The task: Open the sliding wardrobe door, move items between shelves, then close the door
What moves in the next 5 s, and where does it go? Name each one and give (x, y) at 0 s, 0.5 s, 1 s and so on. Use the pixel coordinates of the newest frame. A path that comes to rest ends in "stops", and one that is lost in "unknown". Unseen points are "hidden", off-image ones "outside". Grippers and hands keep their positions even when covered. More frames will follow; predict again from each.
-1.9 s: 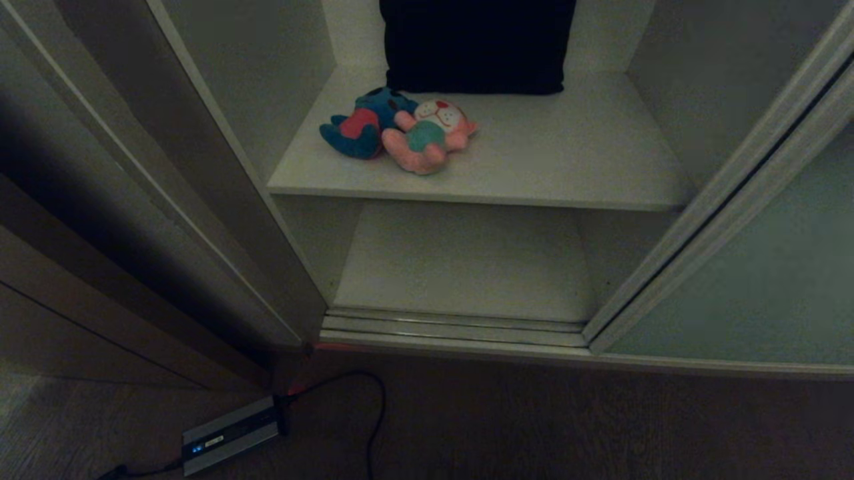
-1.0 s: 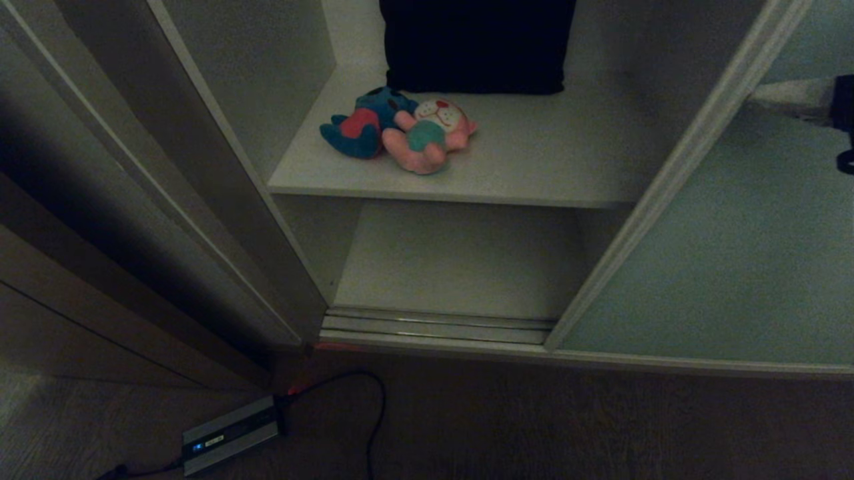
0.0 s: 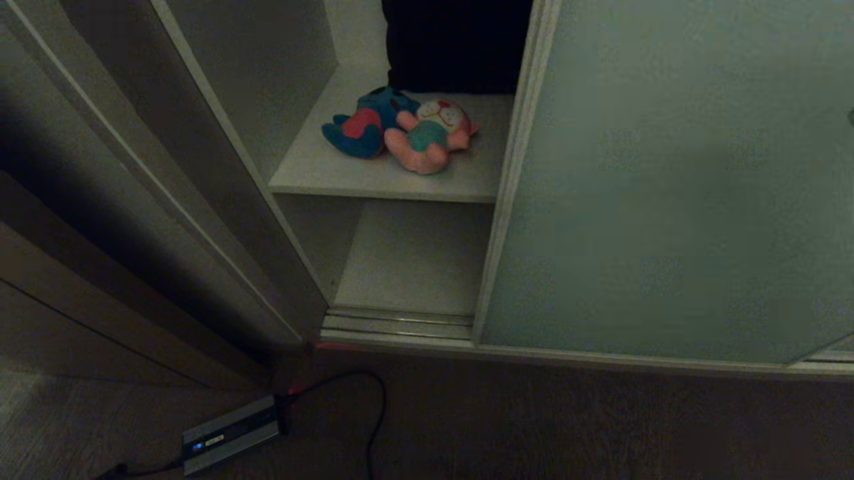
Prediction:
frosted green sliding wardrobe door: (677, 184) (650, 176) (634, 172) (624, 169) (621, 169) (621, 169) (620, 169) (614, 168) (595, 163) (558, 157) (531, 153)

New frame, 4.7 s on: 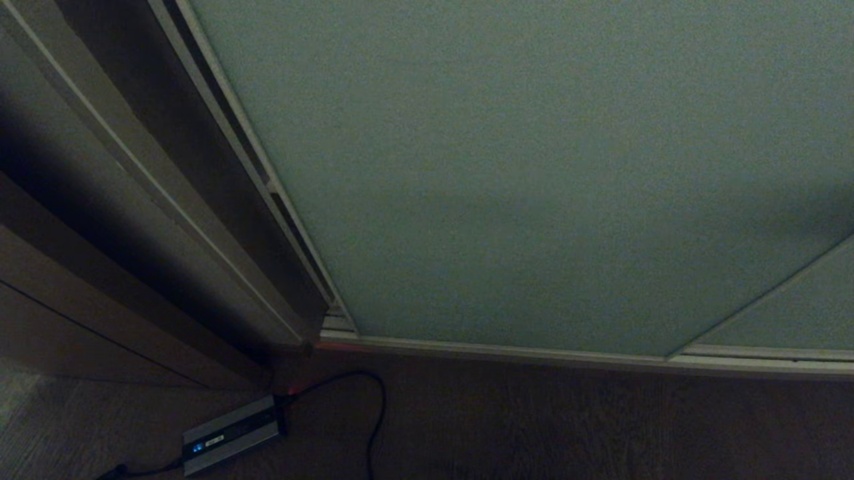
frosted green sliding wardrobe door: (540, 155) (523, 151) (505, 147) (509, 148) stops

